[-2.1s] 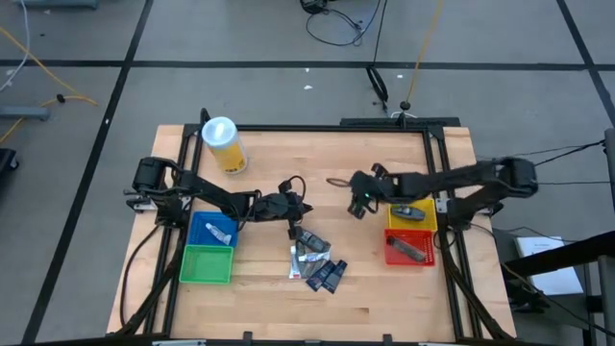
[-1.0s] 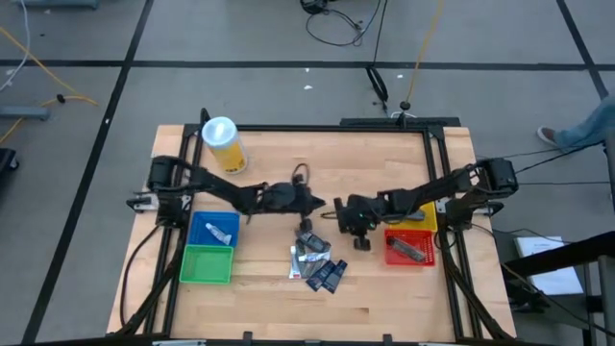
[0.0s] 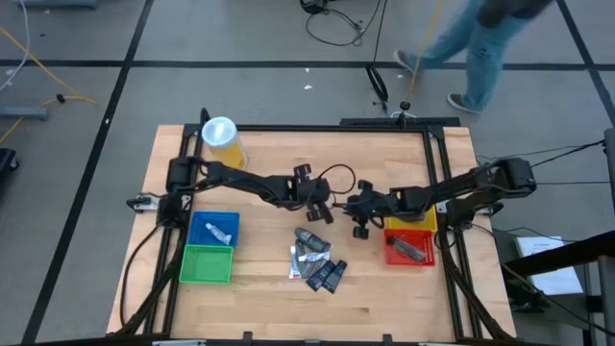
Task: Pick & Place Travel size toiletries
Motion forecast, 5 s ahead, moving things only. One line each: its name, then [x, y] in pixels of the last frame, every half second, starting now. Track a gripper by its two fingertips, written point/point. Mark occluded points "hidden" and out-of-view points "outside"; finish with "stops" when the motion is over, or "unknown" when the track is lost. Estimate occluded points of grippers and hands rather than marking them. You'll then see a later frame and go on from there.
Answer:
black comb: [324, 210] [324, 210] [329, 202] [331, 199] [332, 198] [332, 200] stops
robot's left gripper: [320, 188]/[321, 189] [319, 193]/[319, 194] [305, 194]/[306, 195] [317, 195]/[317, 196] [326, 185]/[326, 186] [322, 189]/[323, 191] [330, 194]/[330, 196] [322, 193]/[323, 194] [325, 192]/[325, 193] [330, 211]/[330, 213] [329, 205]/[329, 206]
robot's right gripper: [342, 211]/[342, 209] [330, 220]/[331, 214] [333, 219]/[333, 214] [339, 211]/[341, 205] [338, 219]/[338, 213] [345, 211]/[346, 206] [336, 210]/[340, 200] [340, 205]/[344, 195] [336, 208]/[339, 198] stops

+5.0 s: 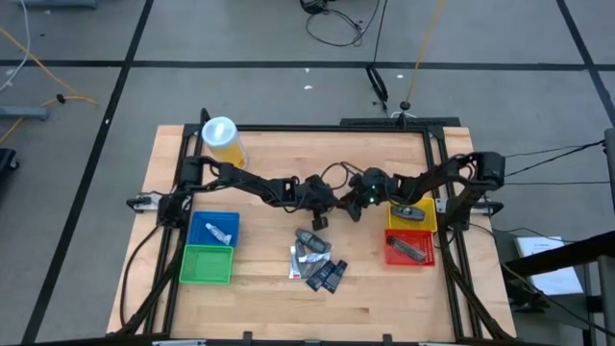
black comb: [335, 203] [336, 203] [335, 202] [332, 201] [332, 201] [332, 201] [329, 203] [306, 203] [289, 207] [300, 220] [325, 222]
robot's left gripper: [329, 205]/[329, 206] [331, 206]/[331, 207] [332, 205]/[332, 206] [329, 196]/[329, 198] [324, 187]/[327, 202] [327, 190]/[328, 205] [326, 202]/[326, 204] [309, 201]/[309, 201] [283, 190]/[283, 190] [294, 222]/[294, 223] [322, 222]/[322, 223]
robot's right gripper: [338, 206]/[341, 201] [338, 205]/[341, 199] [340, 201]/[340, 201] [339, 201]/[339, 200] [339, 201]/[339, 201] [339, 202]/[339, 202] [339, 203]/[339, 202] [337, 202]/[338, 193] [347, 175]/[353, 167] [355, 189]/[357, 180] [341, 224]/[341, 211]

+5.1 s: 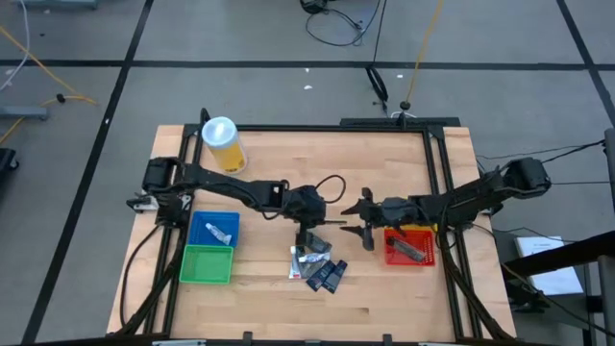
black comb: [330, 222] [332, 221] [332, 224] [373, 237] [405, 248] stops
robot's left gripper: [324, 222]/[324, 222] [328, 222]/[328, 222] [324, 215]/[324, 223] [311, 204]/[312, 217] [310, 207]/[311, 216] [310, 207]/[311, 216] [313, 207]/[314, 216] [302, 216]/[303, 224] [282, 216]/[283, 223] [307, 230]/[305, 246] [319, 235]/[313, 253]
robot's right gripper: [340, 226]/[340, 213] [338, 224]/[338, 220] [347, 226]/[347, 226] [414, 237]/[414, 237] [416, 243]/[417, 243] [411, 240]/[415, 235] [372, 239]/[374, 230] [334, 232]/[334, 222] [330, 236]/[331, 221] stops

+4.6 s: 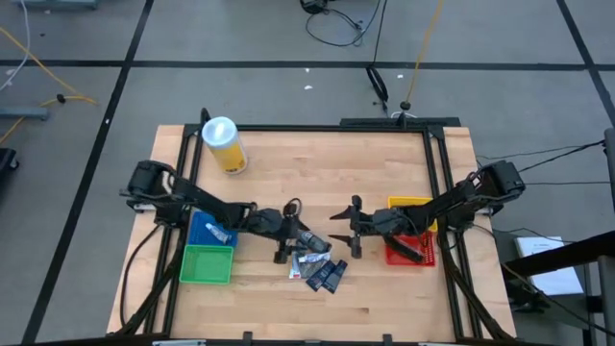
grey oval bottle: [312, 240] [313, 242] [312, 243] [311, 242] [315, 238] [322, 237] [332, 235] [345, 231] [357, 227] [379, 223] [407, 219]
robot's left gripper: [311, 231]/[308, 249] [319, 236]/[313, 254] [322, 238]/[316, 256] [321, 241]/[316, 255] [323, 235]/[320, 248] [335, 231]/[333, 243] [324, 213]/[323, 224] [308, 215]/[309, 223] [306, 220]/[307, 228] stops
robot's right gripper: [328, 234]/[329, 219] [329, 235]/[330, 220] [330, 235]/[331, 220] [330, 234]/[331, 219] [332, 235]/[332, 219] [334, 241]/[330, 222] [334, 246]/[331, 226] [324, 249]/[322, 234] [337, 236]/[337, 223] [407, 226]/[412, 216] [412, 226]/[419, 216]

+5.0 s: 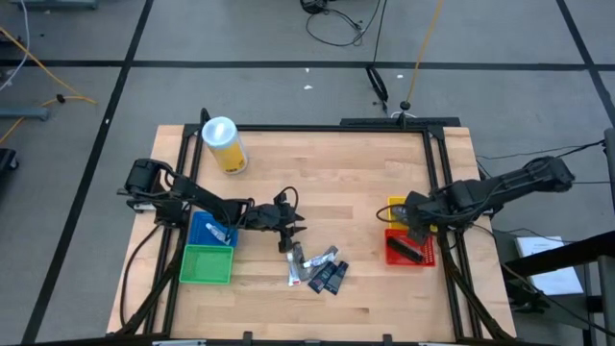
white toothpaste tube: [319, 260] [319, 260] [319, 260] [319, 260] [319, 260] [320, 259] [304, 258] [253, 270] [224, 276] [218, 273] [213, 269]
robot's left gripper: [306, 220]/[307, 228] [306, 220]/[307, 228] [308, 220]/[309, 228] [313, 248]/[312, 256] [325, 251]/[326, 264] [323, 256]/[324, 266] [317, 256]/[317, 258] [258, 278]/[257, 280] [199, 269]/[199, 271] [202, 265]/[202, 267] [202, 260]/[206, 274]
robot's right gripper: [412, 226]/[419, 216] [411, 225]/[418, 211] [373, 232]/[375, 218] [334, 259]/[333, 245] [337, 270]/[335, 257] [340, 269]/[338, 256] [339, 268]/[338, 255] [339, 268]/[338, 255] [338, 267]/[337, 254] [335, 262]/[334, 249] [323, 223]/[324, 210]

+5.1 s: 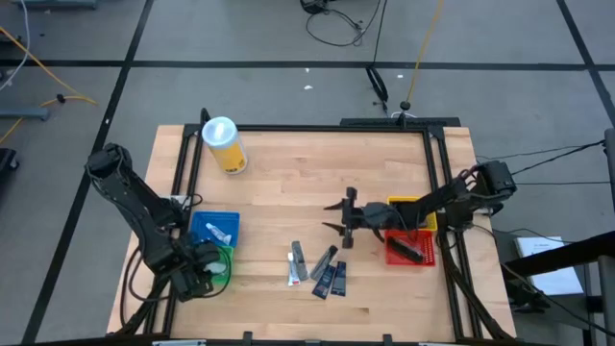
white toothpaste tube: [211, 268] [215, 271] hidden hidden hidden hidden hidden [224, 222] stops
robot's left gripper: [207, 259]/[211, 273] [210, 256]/[210, 269] [211, 263]/[211, 272] [205, 268]/[205, 269] [214, 227]/[214, 227] [216, 217]/[216, 222] [245, 208]/[248, 219] [297, 227]/[299, 237] [303, 235]/[305, 243] stops
robot's right gripper: [322, 222]/[324, 209] [322, 223]/[323, 211] [323, 232]/[323, 220] [323, 234]/[323, 221] [325, 235]/[325, 222] [326, 238]/[326, 226] [330, 254]/[327, 242] [343, 289]/[335, 272] [344, 287]/[334, 272] [345, 287]/[335, 272] [338, 281]/[328, 267]

